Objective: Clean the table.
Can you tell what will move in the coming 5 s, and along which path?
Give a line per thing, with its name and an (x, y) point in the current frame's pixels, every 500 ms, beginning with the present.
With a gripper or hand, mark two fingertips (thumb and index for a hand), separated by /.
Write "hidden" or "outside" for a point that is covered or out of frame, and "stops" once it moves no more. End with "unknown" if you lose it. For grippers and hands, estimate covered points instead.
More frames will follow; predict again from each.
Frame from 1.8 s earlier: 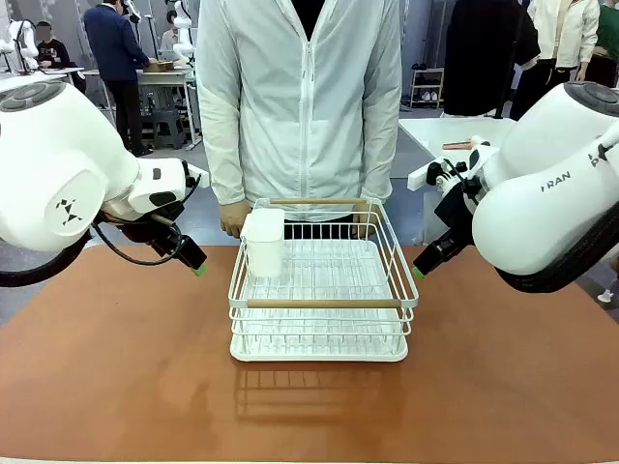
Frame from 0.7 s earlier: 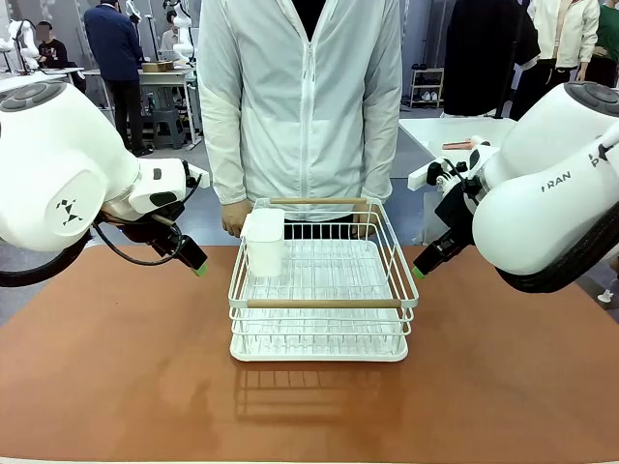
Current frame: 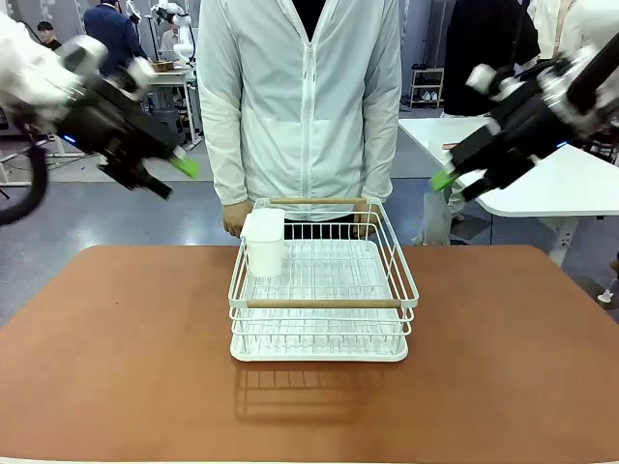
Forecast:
pink-handled lint roller: (469, 145) (469, 145) (469, 145) (469, 145) (469, 145) (469, 145) (469, 145) (479, 133) (491, 119) (477, 130) (462, 141)
hand on the left: (248, 230)/(239, 238) (248, 230)/(239, 238) (247, 230)/(239, 238) (247, 230)/(238, 238) (253, 230)/(244, 238) (280, 230)/(271, 238) (306, 230)/(297, 239) (329, 230)/(319, 239) (351, 231)/(339, 239) (336, 222)/(327, 232) (321, 213)/(314, 225)
hand on the right: (354, 229)/(359, 239) (353, 229)/(358, 238) (352, 228)/(357, 238) (352, 228)/(357, 238) (360, 220)/(365, 229) (397, 181)/(404, 186) (435, 142)/(443, 143) (462, 125)/(470, 128) (486, 114)/(493, 121) (471, 127)/(482, 133) (456, 139)/(470, 145)
robot's left gripper: (212, 185)/(186, 200) (93, 128)/(95, 181) (9, 118)/(17, 178) outside stops
robot's right gripper: (462, 201)/(433, 192) (541, 185)/(535, 135) outside outside stops

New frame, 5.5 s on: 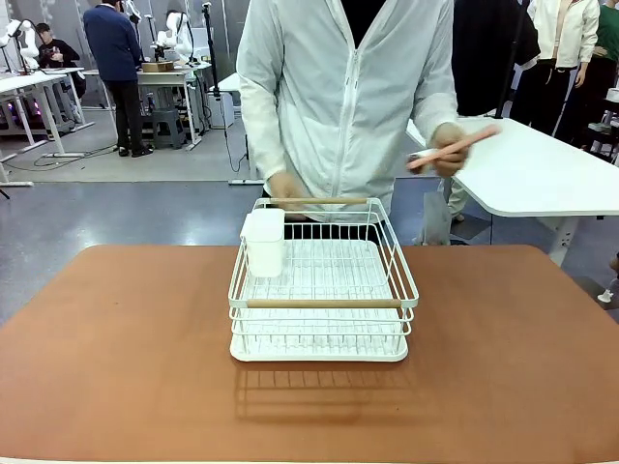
pink-handled lint roller: (448, 152) (472, 158) (492, 163) (500, 163) (506, 164) (508, 167) (506, 169) stops
hand on the left: (306, 204)/(301, 218) (276, 215)/(269, 227) (249, 224)/(240, 235) (246, 225)/(239, 237) (242, 227)/(237, 239) stops
hand on the right: (441, 152)/(458, 158) (466, 153)/(484, 160) (487, 155)/(506, 160) (496, 153)/(513, 161) (503, 153)/(519, 163) (506, 157)/(522, 165) (505, 159)/(520, 168) (503, 160)/(516, 169) (501, 161)/(513, 171) (502, 161)/(513, 171) (503, 165)/(514, 184)
robot's right gripper: outside outside outside outside (605, 159)/(583, 104) (563, 181)/(543, 128) (551, 182)/(538, 128) (541, 185)/(529, 138) (527, 176)/(521, 153) (523, 165)/(523, 165) (525, 171)/(522, 159)

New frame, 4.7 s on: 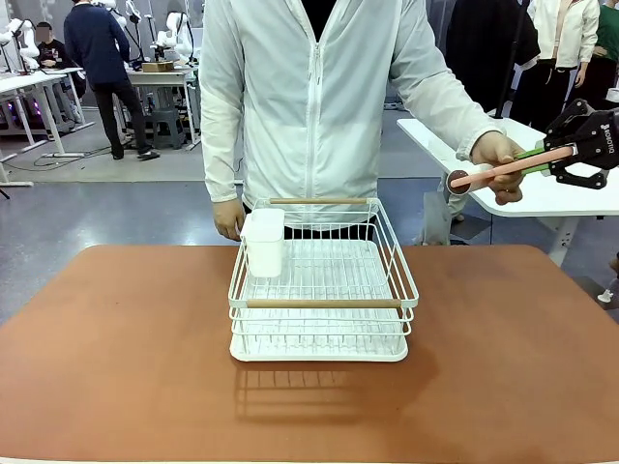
white wire dish rack: (322, 284) (322, 284) (322, 284) (322, 282) (321, 277) (317, 242) (298, 181) (301, 160) (258, 155) (251, 143) (279, 137)
hand on the left: (242, 229)/(238, 241) (242, 229)/(238, 241) (244, 233)/(238, 243) (245, 233)/(238, 246) (245, 228)/(237, 248) (255, 195)/(240, 211) (265, 147)/(251, 162) (264, 138)/(250, 155) (233, 134)/(219, 149) (220, 127)/(206, 141) (242, 123)/(228, 139)
hand on the right: (502, 160)/(514, 171) (503, 167)/(515, 193) (411, 215)/(410, 229) (390, 224)/(397, 235) (384, 227)/(397, 242) (368, 201)/(393, 220) (360, 158)/(380, 177) (360, 144)/(373, 169) (309, 143)/(322, 163) (296, 131)/(307, 151) (320, 126)/(331, 145)

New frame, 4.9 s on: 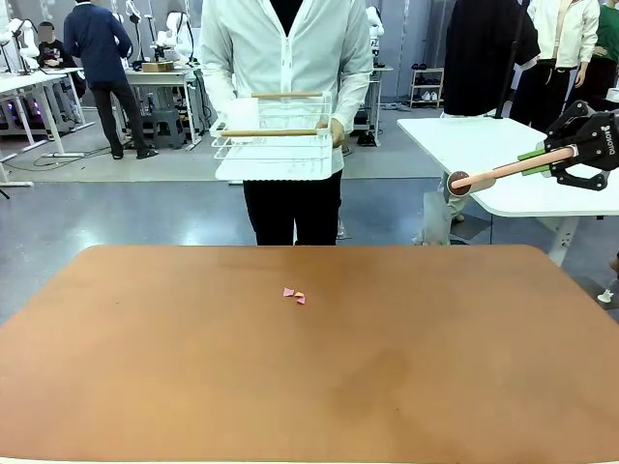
white wire dish rack: (275, 137) (298, 134) (303, 132) (303, 133) (304, 133) stops
pink-handled lint roller: (503, 170) (503, 172) (479, 182) (460, 197) (441, 212) (431, 223) (395, 243) (380, 257) (372, 269) (364, 280) (339, 282)
hand on the left: (239, 123)/(224, 138) (255, 123)/(243, 141) (257, 123)/(245, 141) (257, 124)/(245, 143) (257, 125)/(245, 145) stops
hand on the right: (316, 127)/(327, 146) (334, 124)/(345, 140) (336, 121)/(348, 136) (336, 122)/(348, 137) (336, 123)/(348, 137) (334, 124)/(347, 138) stops
robot's right gripper: (525, 172)/(522, 160) (525, 172)/(522, 161) (498, 169)/(491, 162) (456, 205)/(450, 199) (457, 203)/(450, 197) (453, 208)/(446, 202) (410, 231)/(404, 224) (385, 253)/(379, 247) (383, 260)/(377, 254) (380, 270)/(374, 264) (359, 273)/(352, 267)

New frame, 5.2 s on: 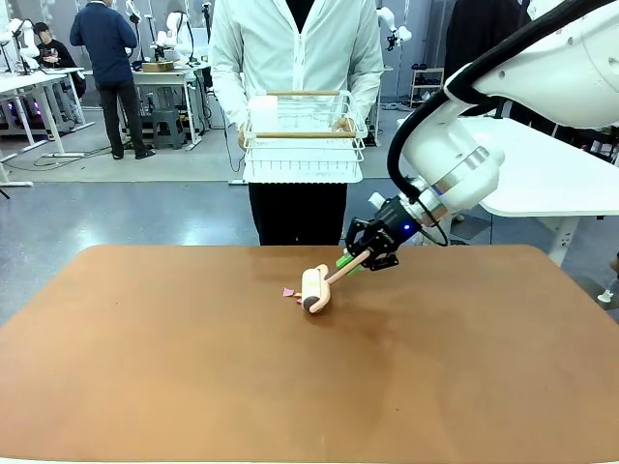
white wire dish rack: (303, 138) (303, 138) (303, 138) (303, 139) (305, 140) (308, 140) (311, 141) (313, 152) (314, 179) (315, 205) (314, 243)
pink-handled lint roller: (330, 283) (297, 284) (277, 280) (283, 261) (317, 241) (384, 231) (471, 227) (524, 225) stops
larger pink paper scrap: (288, 292) (277, 285) (267, 274) (270, 257) (307, 240) (373, 232) (459, 229) (509, 228) stops
orange paper scrap: (299, 295) hidden (257, 277) (260, 261) (297, 245) (365, 238) (452, 237) (504, 237) stops
smaller pink paper scrap: (301, 301) hidden (254, 283) (259, 268) (297, 252) (366, 246) (454, 246) (508, 246) stops
hand on the left: (256, 128)/(243, 149) (256, 128)/(243, 149) (256, 129)/(244, 149) (257, 129)/(245, 149) (260, 129)/(247, 149) (262, 128)/(250, 149) (265, 128)/(251, 148) (265, 135)/(251, 155) (262, 154)/(247, 173) (259, 172)/(244, 190) (253, 197)/(239, 215)
hand on the right: (332, 128)/(346, 141) (332, 128)/(346, 141) (333, 128)/(346, 141) (334, 129)/(347, 142) (338, 129)/(351, 142) (341, 129)/(355, 142) (343, 129)/(359, 143) (345, 136)/(363, 150) (347, 156)/(366, 168) (348, 176)/(369, 186) (357, 199)/(378, 212)
robot's right gripper: (345, 274)/(339, 268) (307, 277)/(301, 271) (293, 276)/(286, 270) (300, 250)/(292, 245) (323, 221)/(315, 216) (422, 200)/(412, 199) (518, 201)/(507, 202) (536, 205)/(525, 205) stops

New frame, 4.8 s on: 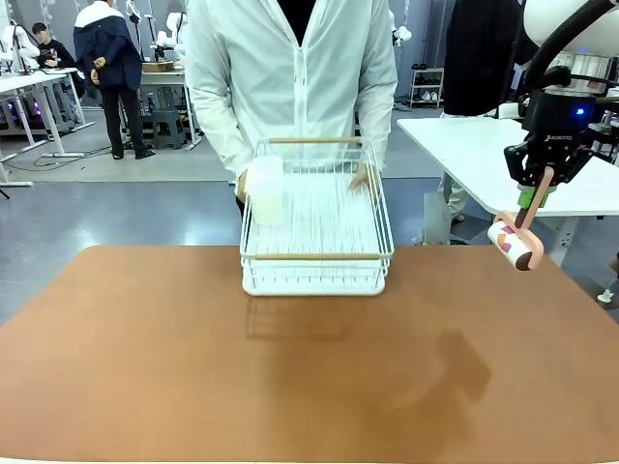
white wire dish rack: (315, 221) (311, 275) (313, 289) stops
pink-handled lint roller: (522, 226) (522, 226) (522, 226) (522, 226) (522, 226) (522, 226) (522, 226) (516, 223) (489, 206) (481, 209) (486, 243)
hand on the left: (257, 184)/(242, 201) (247, 217)/(235, 237) (237, 230)/(228, 250) (260, 209)/(251, 219) (274, 213)/(268, 225) (258, 216)/(249, 227) (256, 218)/(245, 229) (252, 219)/(243, 231) (250, 221)/(240, 232) stops
hand on the right: (349, 188)/(371, 197) (369, 217)/(387, 233) (381, 223)/(392, 241) (400, 217)/(399, 227) (388, 222)/(392, 235) (380, 219)/(386, 231) (370, 218)/(376, 230) (362, 218)/(367, 231) stops
robot's right gripper: (538, 205)/(526, 205) (538, 205)/(526, 205) (538, 205)/(526, 205) (538, 205)/(526, 205) (538, 205)/(526, 205) (538, 205)/(526, 205) (538, 205)/(526, 205) (535, 203)/(523, 202) (511, 193)/(501, 188) (495, 197)/(490, 191) (500, 241)/(496, 233)

